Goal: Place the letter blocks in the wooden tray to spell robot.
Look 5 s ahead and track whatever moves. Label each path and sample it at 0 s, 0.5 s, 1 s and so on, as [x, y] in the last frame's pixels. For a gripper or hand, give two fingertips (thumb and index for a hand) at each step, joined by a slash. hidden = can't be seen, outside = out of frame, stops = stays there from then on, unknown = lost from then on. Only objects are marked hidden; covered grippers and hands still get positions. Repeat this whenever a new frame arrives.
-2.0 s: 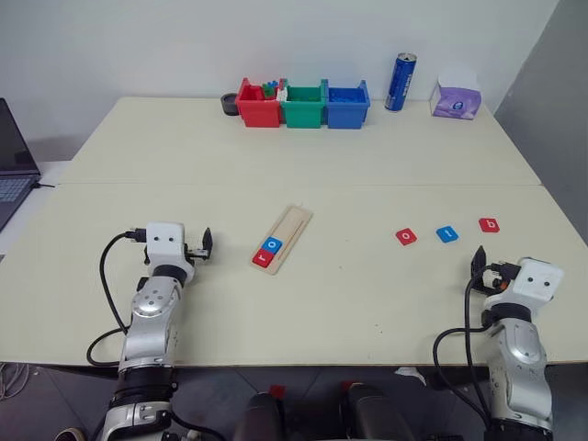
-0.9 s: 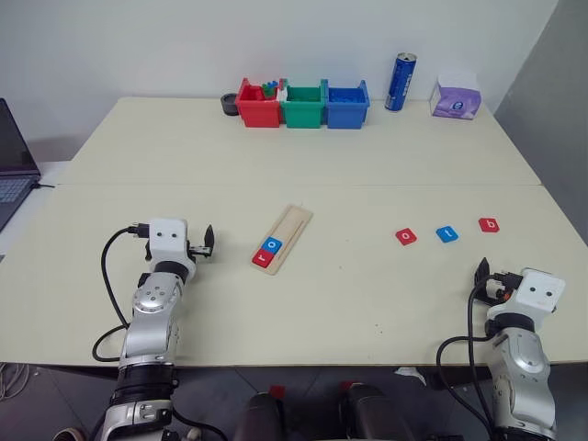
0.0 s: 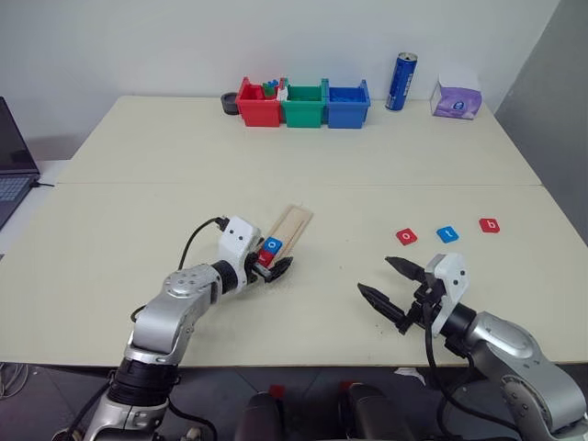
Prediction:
wooden tray: [281, 239] [281, 239] [281, 239] [281, 239] [302, 254] [334, 279] [334, 284] stops
red letter r block: [263, 258] [263, 258] [263, 258] [262, 258] [276, 267] [298, 279] stops
blue letter o block: [272, 245] [272, 245] [272, 245] [272, 245] [290, 258] [316, 277] stops
left gripper: [256, 236]/[293, 257] [256, 237]/[292, 255] [258, 241]/[288, 255] [259, 243]/[286, 257] [279, 252]/[298, 273] [311, 264]/[316, 299] [314, 264]/[313, 301] [315, 261]/[312, 300] [317, 249]/[316, 288] [342, 217]/[353, 255] [356, 208]/[370, 244]
right gripper: [357, 283]/[385, 257] [359, 283]/[387, 256] [358, 286]/[385, 257] [358, 286]/[384, 258] [364, 301]/[389, 268] [377, 325]/[400, 286] [381, 323]/[405, 285] [385, 316]/[409, 278] [404, 280]/[434, 252] [457, 229]/[495, 219] [479, 220]/[513, 217]

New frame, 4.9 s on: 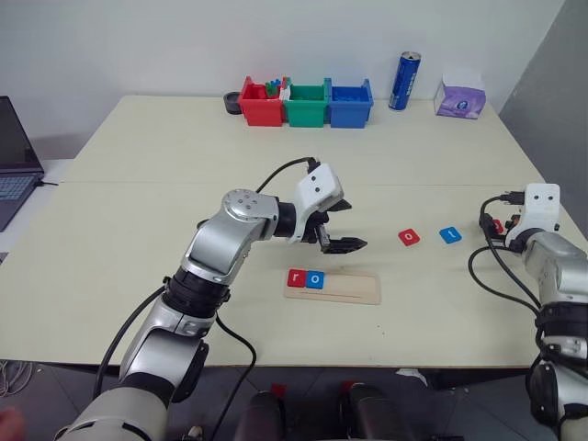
red letter b block: [492, 226] [492, 226] [493, 230] [433, 282] [416, 289] [415, 289] [414, 289] [414, 289] [368, 276] [342, 276] [336, 280]
left gripper: [353, 207]/[367, 243] [368, 211]/[382, 250] [361, 209]/[375, 246] [351, 236]/[355, 279] [354, 250]/[353, 296] [350, 252]/[350, 298] [347, 252]/[348, 297] [342, 255]/[345, 300] [302, 248]/[304, 289] [292, 246]/[294, 287] [294, 247]/[297, 289]
right gripper: [481, 219]/[515, 216] [473, 225]/[505, 220] [485, 232]/[503, 227] [424, 285]/[443, 281] [404, 293]/[428, 289] [393, 275]/[426, 257] [406, 302]/[422, 270] [409, 300]/[415, 280] [366, 286]/[371, 266] [341, 286]/[345, 266] [335, 291]/[338, 266]
human hand: [11, 413]/[18, 426] [13, 391]/[33, 413] outside outside outside outside outside outside outside outside outside

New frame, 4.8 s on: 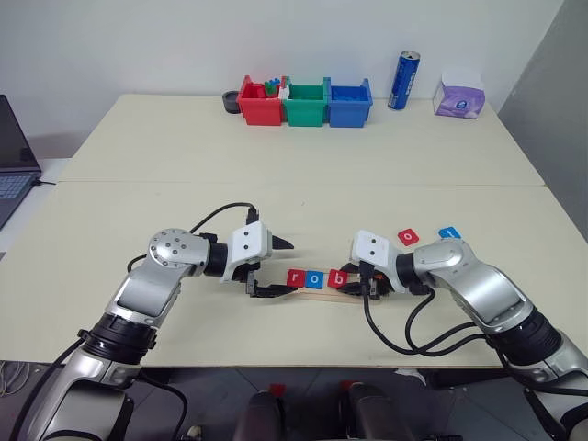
left gripper: [295, 247]/[298, 289] [293, 247]/[297, 289] [292, 249]/[296, 290] [293, 251]/[297, 292] [294, 247]/[297, 288] [293, 245]/[297, 287] [293, 244]/[297, 286] [296, 240]/[301, 281] [305, 231]/[313, 271] [316, 221]/[327, 260] [328, 219]/[339, 258]
right gripper: [336, 289]/[339, 269] [332, 295]/[337, 262] [333, 295]/[338, 254] [335, 293]/[339, 279] [330, 294]/[335, 289] [327, 292]/[331, 288] [326, 290]/[330, 285] [346, 275]/[352, 267] [378, 250]/[391, 237] [388, 243]/[407, 228] [398, 242]/[414, 228]

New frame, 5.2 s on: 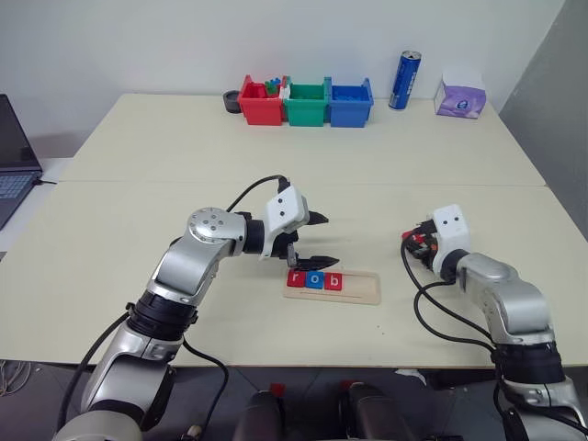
red letter o block: [413, 238] [414, 280] [415, 282] [415, 282] [415, 282] [415, 282] [415, 282] [412, 282] [393, 281] [372, 279] [355, 278]
left gripper: [329, 220]/[340, 260] [343, 233]/[348, 277] [346, 236]/[350, 279] [346, 234]/[350, 277] [349, 233]/[355, 277] [362, 241]/[366, 287] [370, 250]/[373, 295] [355, 253]/[357, 297] [339, 253]/[341, 296] [325, 252]/[327, 294] [314, 252]/[317, 293]
right gripper: [405, 243]/[419, 231] [404, 285]/[424, 280] [405, 279]/[428, 274] [403, 244]/[442, 238] [403, 265]/[437, 247] [412, 294]/[433, 263] [412, 299]/[420, 265] [410, 294]/[415, 271] [393, 291]/[397, 271] [372, 290]/[374, 270] [355, 289]/[356, 268]

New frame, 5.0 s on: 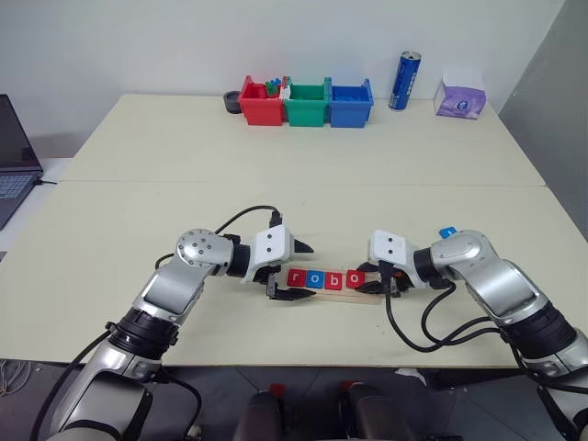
red letter o block: [355, 278] [353, 280] [352, 281] [351, 282] [350, 282] [343, 282] stops
blue letter t block: [447, 234] [447, 234] [447, 234] [447, 234] [447, 234] [447, 234] hidden [447, 234] [447, 234] [441, 244] [424, 268]
left gripper: [314, 252]/[317, 293] [315, 251]/[317, 292] [315, 250]/[318, 292] [313, 249]/[316, 291] [310, 250]/[313, 291] [310, 250]/[313, 292] [317, 240]/[322, 281] [355, 214]/[368, 254] [368, 205]/[386, 243] [368, 211]/[384, 250] [364, 230]/[373, 271]
right gripper: [355, 289]/[356, 268] [358, 286]/[360, 272] [362, 283]/[363, 276] [361, 283]/[363, 278] [358, 283]/[360, 278] [351, 283]/[353, 278] [379, 245]/[388, 230] [421, 238]/[445, 224] [430, 237]/[455, 225] [429, 247]/[449, 239] [413, 271]/[433, 266]

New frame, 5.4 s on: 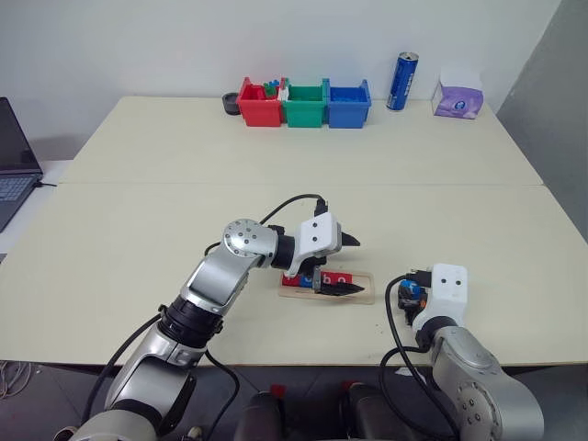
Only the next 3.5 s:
blue letter t block: [411, 287] [409, 288] [409, 289] [408, 291] [401, 290] [374, 282] [364, 281] [363, 283]
left gripper: [361, 244]/[365, 289] [358, 244]/[362, 289] [354, 244]/[358, 289] [350, 245]/[353, 289] [338, 247]/[342, 290] [324, 249]/[327, 291] [318, 249]/[321, 291] [319, 247]/[322, 289]
right gripper: [401, 290]/[421, 288] [399, 298]/[416, 282] [399, 306]/[412, 274] [402, 305]/[408, 277] [398, 300]/[401, 280] [372, 292]/[374, 271] [361, 291]/[363, 270] [360, 294]/[362, 269]

